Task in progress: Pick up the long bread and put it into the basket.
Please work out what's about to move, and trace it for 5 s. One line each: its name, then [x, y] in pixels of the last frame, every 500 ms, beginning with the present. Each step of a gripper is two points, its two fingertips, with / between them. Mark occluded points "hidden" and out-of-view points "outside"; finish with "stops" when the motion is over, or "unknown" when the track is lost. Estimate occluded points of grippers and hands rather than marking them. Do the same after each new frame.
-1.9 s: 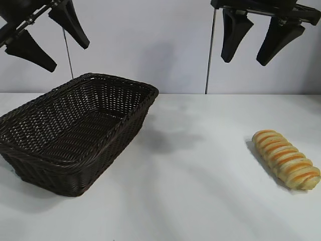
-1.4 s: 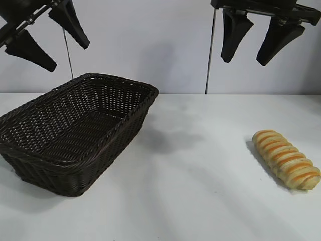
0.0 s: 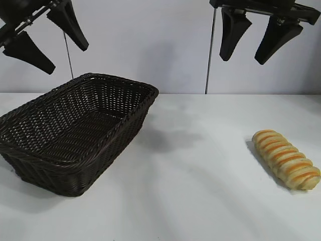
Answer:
dark wicker basket: [76, 132] [76, 132] [76, 132] [76, 132] [76, 132] [76, 132] [76, 132] [77, 132] [84, 132] [104, 124] [99, 118]
left gripper: [52, 72]/[86, 49] [23, 77]/[63, 54] [0, 107]/[33, 85] [0, 137]/[27, 109] [0, 145]/[28, 113] [5, 167]/[44, 125] [6, 170]/[44, 130] [15, 178]/[43, 147] [25, 170]/[32, 156] [36, 152]/[43, 140] [24, 143]/[32, 134]

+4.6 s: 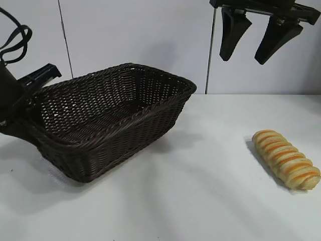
dark wicker basket: [109, 120] [96, 118] [109, 119] [121, 131] [126, 138] [127, 141] stops
left gripper: [39, 145]/[46, 133] [20, 142]/[28, 134] [38, 125]/[48, 119] [54, 128]/[64, 124] [60, 134]/[70, 131] [60, 136]/[73, 132] [50, 127]/[79, 120] [41, 105]/[79, 94] [42, 80]/[80, 64] [50, 76]/[88, 56] [55, 72]/[92, 51]
right gripper: [225, 60]/[261, 64] [225, 60]/[261, 64] [225, 60]/[260, 64] [224, 60]/[260, 64] [224, 60]/[260, 64] [224, 60]/[259, 64] [224, 60]/[259, 64] [223, 60]/[259, 64] [223, 60]/[259, 64] [223, 60]/[259, 64] [234, 63]/[269, 63]

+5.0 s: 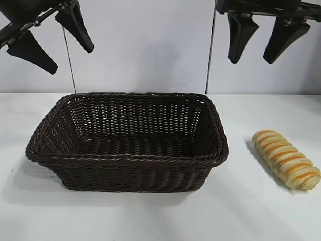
long striped bread: [285, 160] [285, 160] [285, 160] [285, 160] [285, 160] [285, 143] [279, 104] [253, 76] [202, 86] [149, 106] [150, 128]
right gripper: [234, 63]/[269, 63] [275, 74]/[311, 73] [276, 85]/[310, 83] [275, 137]/[308, 135] [271, 156]/[303, 152] [276, 141]/[297, 135] [273, 103]/[290, 95] [248, 75]/[265, 68] [197, 85]/[214, 78] [145, 106]/[161, 99] [140, 126]/[163, 118]

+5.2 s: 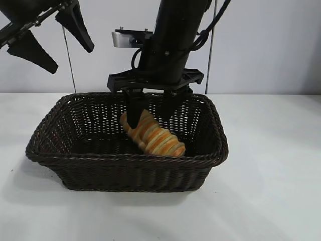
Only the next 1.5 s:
right gripper: [133, 128]/[165, 120] [141, 100]/[176, 97] [170, 69]/[205, 73] [185, 56]/[219, 62]

